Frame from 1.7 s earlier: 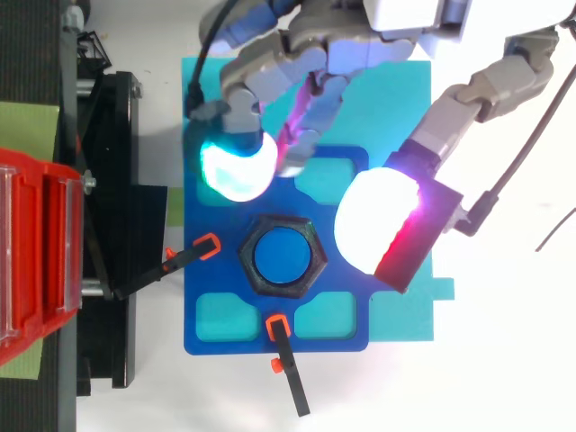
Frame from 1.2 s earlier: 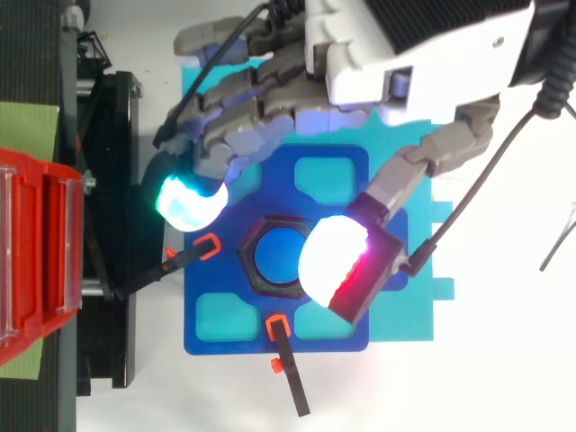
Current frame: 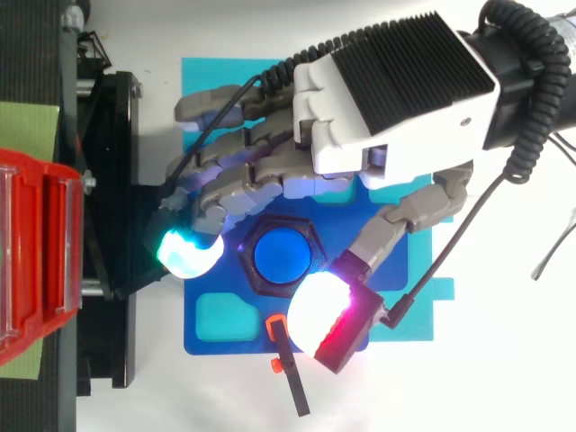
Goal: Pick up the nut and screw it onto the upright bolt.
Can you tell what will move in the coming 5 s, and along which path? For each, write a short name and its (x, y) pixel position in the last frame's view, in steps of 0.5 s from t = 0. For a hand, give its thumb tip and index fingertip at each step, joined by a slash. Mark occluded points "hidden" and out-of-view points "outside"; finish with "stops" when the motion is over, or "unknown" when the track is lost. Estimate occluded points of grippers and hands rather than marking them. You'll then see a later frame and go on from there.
five-fingered robot hand: (311, 331)/(189, 261) (313, 332)/(194, 262) (315, 333)/(199, 263) (317, 325)/(208, 256) (319, 315)/(218, 247) (332, 285)/(250, 217) (338, 271)/(251, 202) (333, 275)/(222, 206) (329, 279)/(193, 209) (332, 289)/(193, 224) (333, 291)/(202, 228)

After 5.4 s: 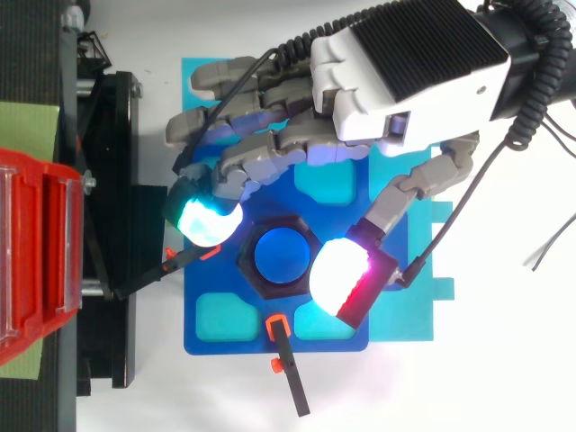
five-fingered robot hand: (333, 293)/(210, 229) (335, 292)/(224, 229) (340, 278)/(244, 215) (352, 254)/(271, 192) (370, 222)/(311, 171) (365, 220)/(226, 175) (338, 280)/(205, 235) (329, 318)/(200, 273) (330, 318)/(205, 275) (326, 318)/(201, 276) (336, 318)/(202, 273)

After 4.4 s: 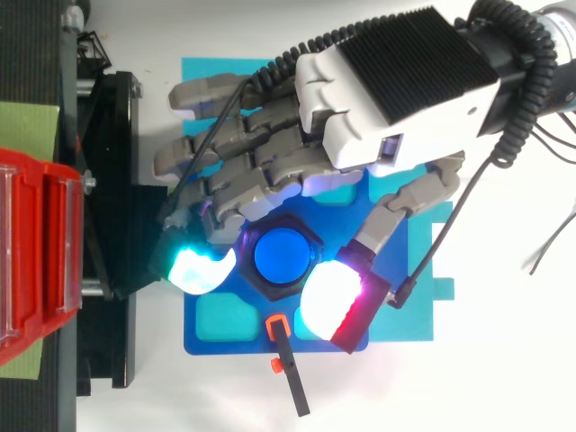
five-fingered robot hand: (324, 318)/(201, 277) (334, 318)/(202, 273) (343, 318)/(203, 269) (353, 314)/(207, 263) (362, 297)/(220, 249) (373, 269)/(248, 222) (385, 237)/(280, 192) (393, 229)/(262, 175) (366, 276)/(173, 206) (326, 342)/(171, 271) (326, 351)/(184, 280)

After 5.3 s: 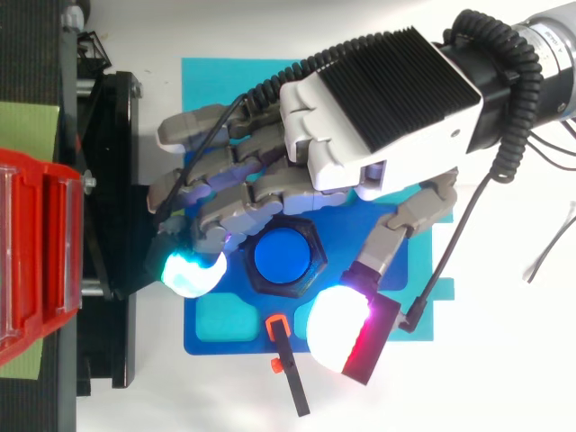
five-fingered robot hand: (334, 347)/(193, 280) (345, 346)/(203, 281) (353, 331)/(217, 269) (370, 297)/(239, 235) (377, 280)/(234, 222) (380, 267)/(222, 215) (384, 255)/(210, 208) (361, 289)/(201, 259) (350, 327)/(199, 300) (331, 319)/(190, 290) (330, 302)/(201, 273)

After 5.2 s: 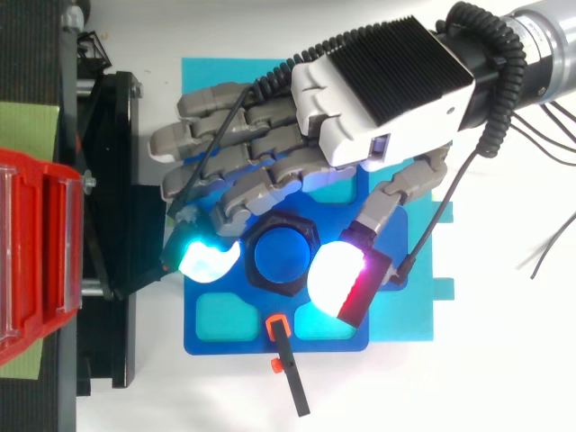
five-fingered robot hand: (331, 296)/(208, 266) (332, 294)/(220, 258) (334, 293)/(226, 254) (332, 294)/(215, 255) (329, 295)/(203, 255) (323, 286)/(197, 246) (318, 278)/(204, 241) (320, 272)/(224, 233) (324, 266)/(236, 223) (330, 258)/(243, 214) (336, 258)/(242, 207)

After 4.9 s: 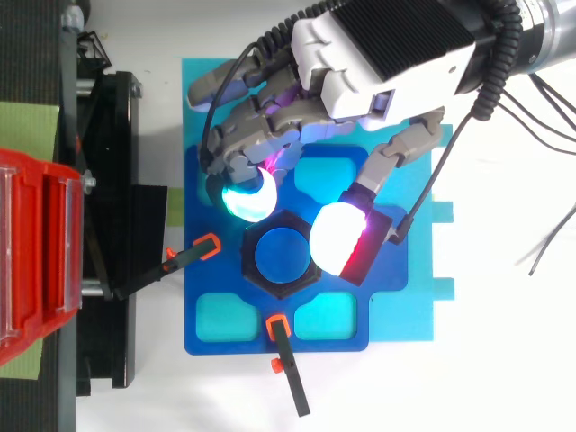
five-fingered robot hand: (333, 255)/(251, 204) (347, 271)/(203, 220) (345, 282)/(182, 232) (344, 275)/(195, 226) (347, 273)/(201, 226) (349, 281)/(210, 234) (351, 286)/(220, 238) (355, 283)/(232, 234) (364, 272)/(244, 221) (372, 260)/(256, 207) (377, 253)/(263, 199)

